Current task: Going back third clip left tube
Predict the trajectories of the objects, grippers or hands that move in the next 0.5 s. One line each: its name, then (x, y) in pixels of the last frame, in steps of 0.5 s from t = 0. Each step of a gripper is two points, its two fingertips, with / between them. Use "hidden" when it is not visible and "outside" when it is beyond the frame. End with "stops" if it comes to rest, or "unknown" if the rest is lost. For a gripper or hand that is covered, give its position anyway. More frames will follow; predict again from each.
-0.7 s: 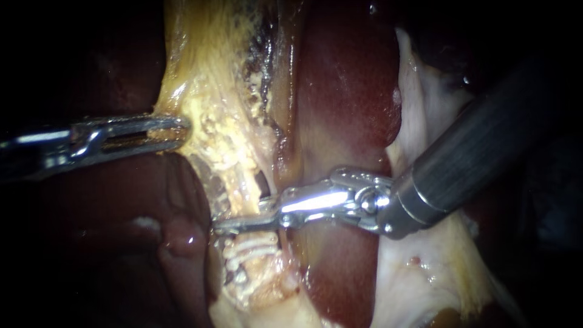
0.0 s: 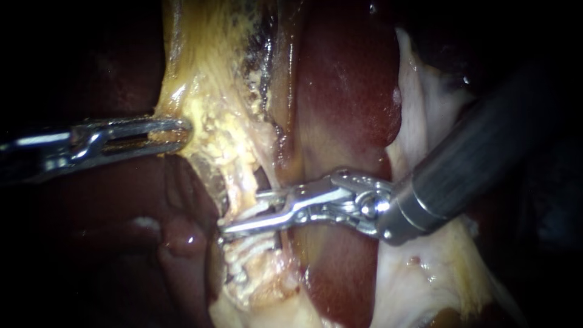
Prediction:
right gripper: (228, 202)/(221, 234) (283, 182)/(289, 232)

